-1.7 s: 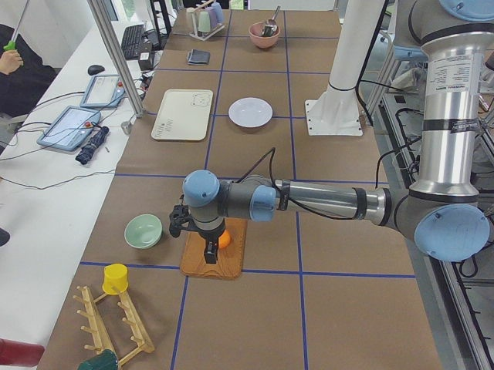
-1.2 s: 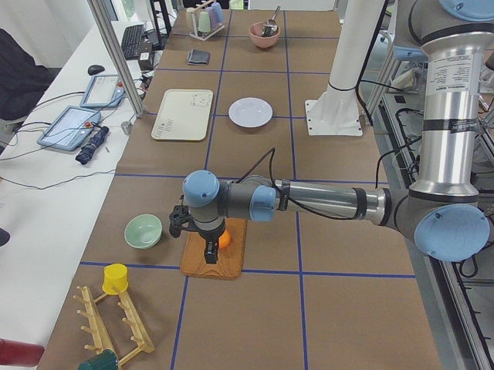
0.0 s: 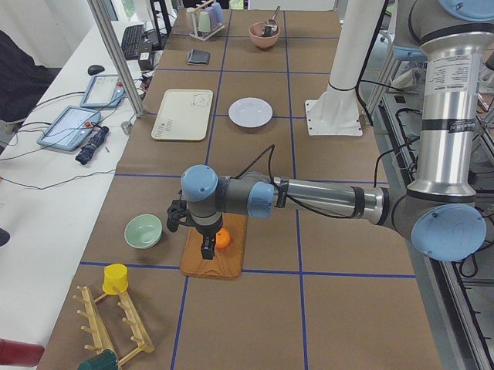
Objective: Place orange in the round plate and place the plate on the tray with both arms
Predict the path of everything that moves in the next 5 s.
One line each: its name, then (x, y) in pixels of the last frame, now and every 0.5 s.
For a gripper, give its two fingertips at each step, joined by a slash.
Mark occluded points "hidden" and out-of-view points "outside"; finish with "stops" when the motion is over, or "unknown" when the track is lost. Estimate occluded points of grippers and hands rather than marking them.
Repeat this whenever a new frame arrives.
orange: (221, 237) (221, 237) (221, 237) (221, 237) (221, 237) (221, 237) (221, 237) (217, 189) (220, 141) (241, 107) (249, 109)
robot's left gripper: (211, 255)/(216, 228) (202, 238)/(209, 214) (198, 242)/(204, 219) (202, 246)/(207, 225) (208, 247)/(213, 226) (217, 252)/(221, 230) (224, 249)/(227, 233) (219, 212)/(221, 196) (224, 141)/(222, 129) (247, 115)/(243, 105) (255, 116)/(251, 107)

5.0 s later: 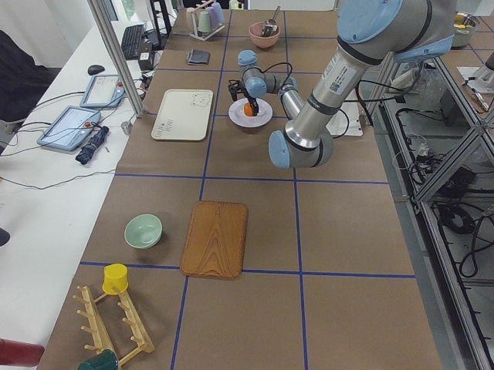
robot's left gripper: (255, 116)/(251, 107) (255, 116)/(252, 107) (255, 118)/(252, 109) (253, 115)/(249, 103) (229, 114)/(228, 99) (187, 130)/(188, 114) (174, 138)/(178, 122) stops
robot's right gripper: (243, 8)/(246, 3) (235, 17)/(238, 14) (233, 29)/(236, 27) (235, 34)/(238, 33) (238, 59)/(241, 58) (239, 81)/(244, 82) (241, 89)/(246, 92) (246, 93)/(250, 96) (249, 96)/(253, 99) (251, 99)/(255, 102) (250, 101)/(255, 104)

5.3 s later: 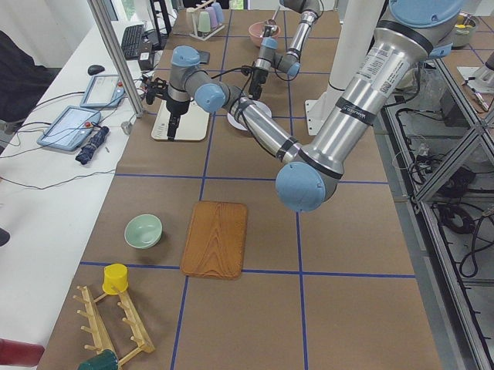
orange: hidden hidden hidden hidden (199, 106) hidden hidden hidden hidden hidden (177, 113)
white round plate: (249, 115) (247, 118) (239, 116) (226, 110) (213, 104) (197, 105) (184, 109) stops
robot's left gripper: (171, 140)/(175, 124) (171, 140)/(175, 124) (171, 141)/(176, 125) (172, 143)/(176, 126) (172, 143)/(176, 127) (172, 147)/(177, 131) (173, 147)/(176, 131) (173, 148)/(177, 132) (173, 150)/(177, 134) (177, 156)/(181, 139) (183, 176)/(189, 159)
robot's right gripper: (250, 101)/(254, 104) (249, 103)/(251, 105) (248, 103)/(248, 103) (242, 99)/(242, 100) (221, 86)/(222, 86) (199, 86)/(199, 87) (192, 92)/(192, 93) (193, 96)/(194, 96) (196, 89)/(205, 91) (205, 61)/(212, 56) (224, 23)/(224, 15)

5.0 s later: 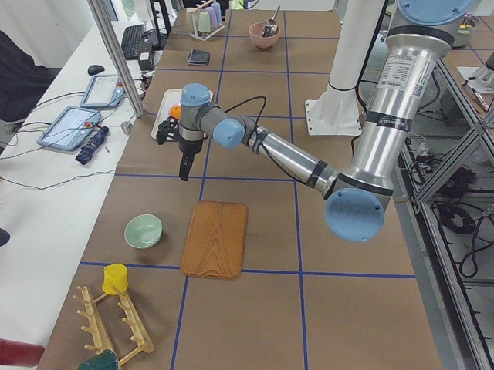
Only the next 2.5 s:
robot's left gripper: (185, 180)/(191, 162) (199, 229)/(207, 207) (209, 267)/(216, 241) (219, 272)/(223, 244) stops
robot's right gripper: (225, 21)/(225, 12) (243, 3)/outside (249, 4)/outside stops

